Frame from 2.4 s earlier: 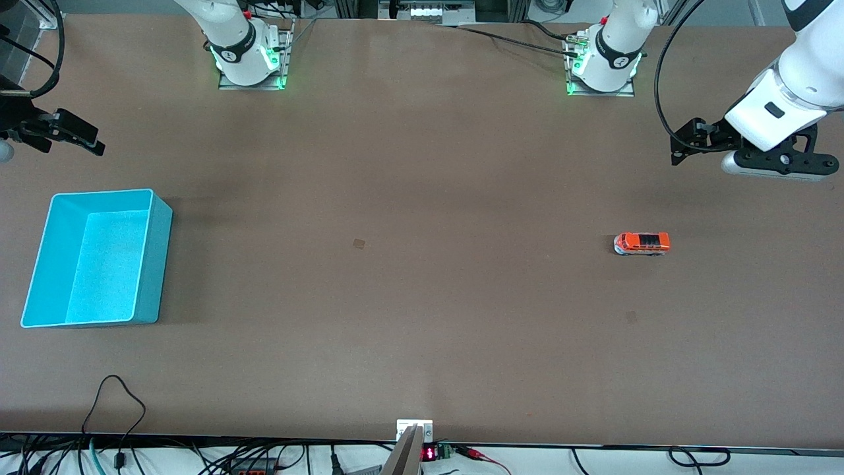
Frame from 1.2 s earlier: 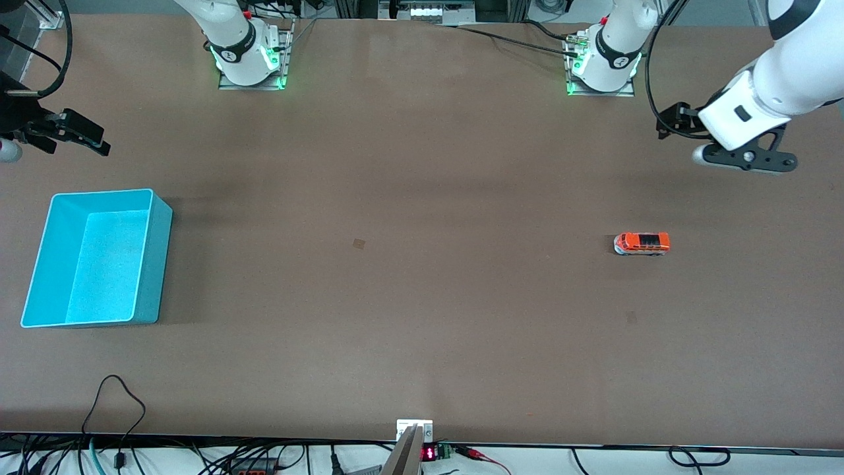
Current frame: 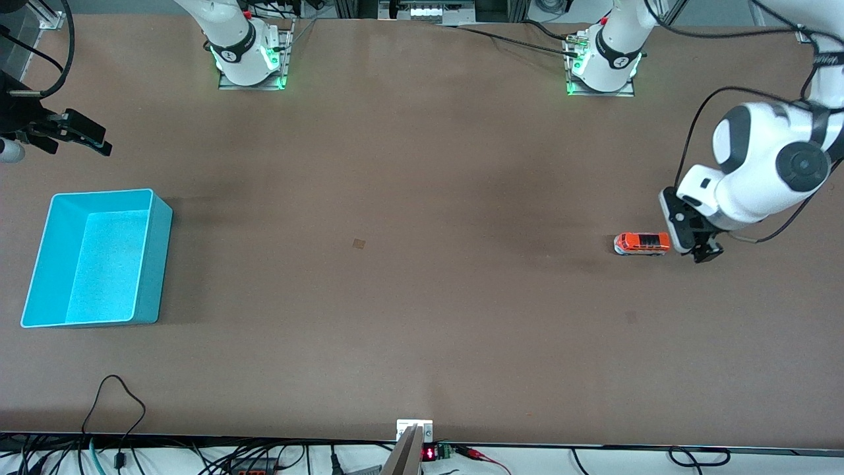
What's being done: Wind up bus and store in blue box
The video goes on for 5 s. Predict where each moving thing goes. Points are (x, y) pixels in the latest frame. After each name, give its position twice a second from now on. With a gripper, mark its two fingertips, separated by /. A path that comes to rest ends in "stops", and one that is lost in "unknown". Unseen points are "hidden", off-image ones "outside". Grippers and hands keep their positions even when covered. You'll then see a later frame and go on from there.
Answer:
orange toy bus: (642, 244) (642, 244) (642, 244) (642, 244) (642, 244) (671, 243) (709, 242) (719, 241) (719, 241) (716, 242) (670, 243)
robot's left gripper: (672, 214)/(685, 251) (649, 229)/(656, 263) (642, 226)/(647, 259) (642, 234)/(645, 252) (642, 233)/(645, 251) (665, 232)/(668, 250) (720, 232)/(723, 250) (720, 232)/(723, 250) (720, 233)/(724, 250) (719, 232)/(724, 251) (717, 219)/(724, 252)

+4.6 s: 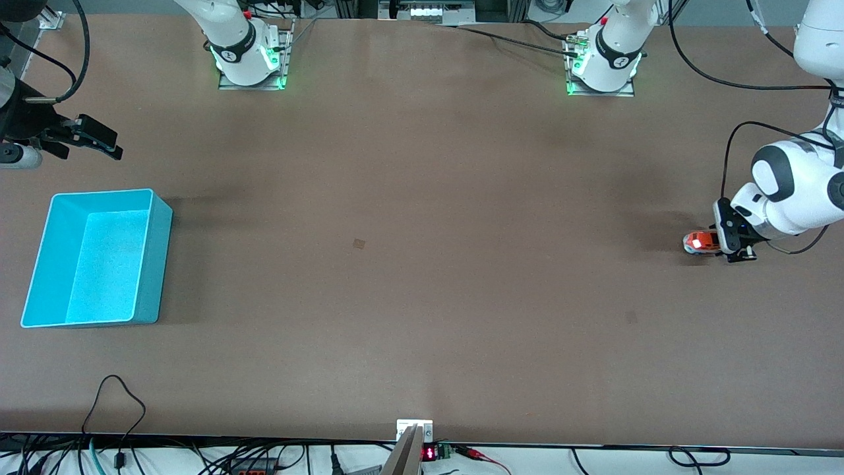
orange toy bus: (711, 243) (644, 243) (527, 243) (366, 245) (226, 246) (195, 245) stops
robot's left gripper: (714, 229)/(720, 253) (721, 215)/(728, 249) (755, 187)/(767, 225) (759, 179)/(775, 218) (739, 175)/(761, 214) (719, 169)/(754, 202) (684, 188)/(733, 206) (681, 173)/(730, 177) stops
robot's right gripper: (69, 155)/(118, 156) (69, 155)/(118, 156) (69, 155)/(118, 156) (69, 155)/(118, 156) (69, 155)/(118, 156) (71, 160)/(120, 161) (89, 176)/(137, 176) (112, 204)/(158, 202) (140, 241)/(181, 225) (160, 256)/(186, 227) (179, 262)/(188, 227)

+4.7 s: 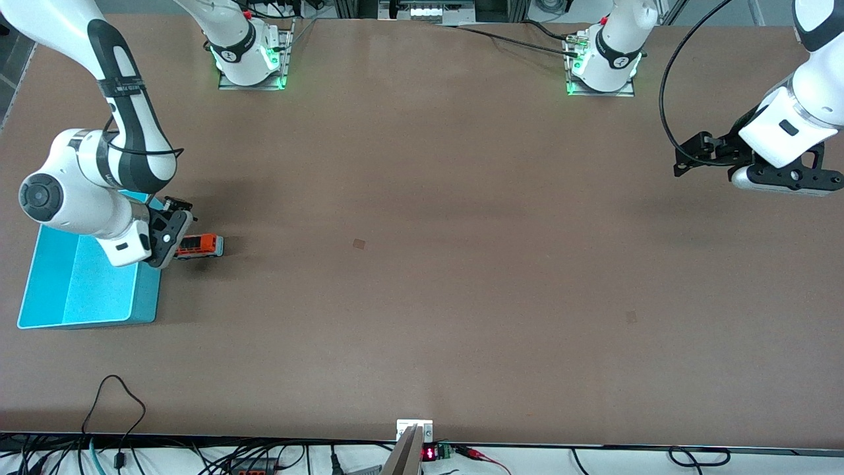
orange toy bus: (195, 245) (195, 245) (195, 245) (196, 246) (197, 247) (198, 248) (197, 259) (182, 274) (158, 272) (134, 261) (110, 249)
robot's right gripper: (172, 253)/(191, 221) (183, 267)/(188, 232) (189, 263)/(193, 230) (189, 260)/(192, 226) (192, 257)/(193, 228) (193, 255)/(194, 237) (190, 270)/(195, 250) (170, 281)/(186, 263) (141, 281)/(162, 267) (99, 260)/(122, 255) (93, 247)/(113, 247)

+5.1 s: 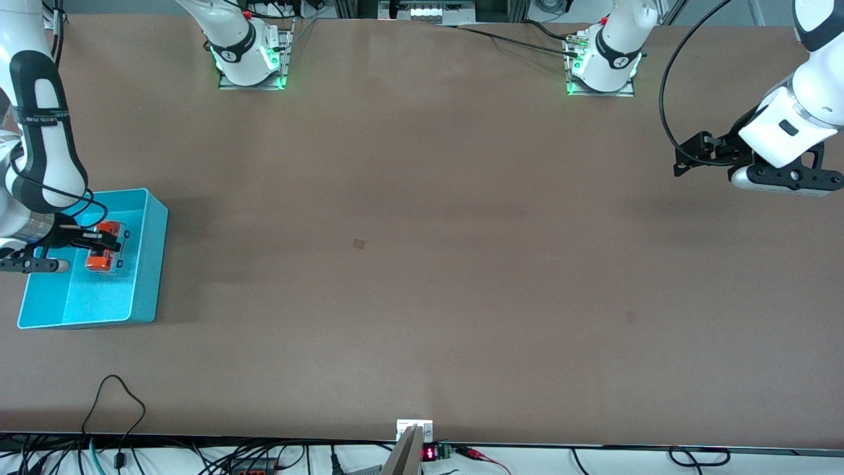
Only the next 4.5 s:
robot's right gripper: (96, 247)/(116, 248) (101, 257)/(121, 257) (96, 260)/(119, 257) (79, 266)/(114, 262) (59, 262)/(99, 259) (64, 220)/(110, 218) (52, 186)/(103, 187) (48, 171)/(100, 173) (57, 156)/(108, 158) unknown

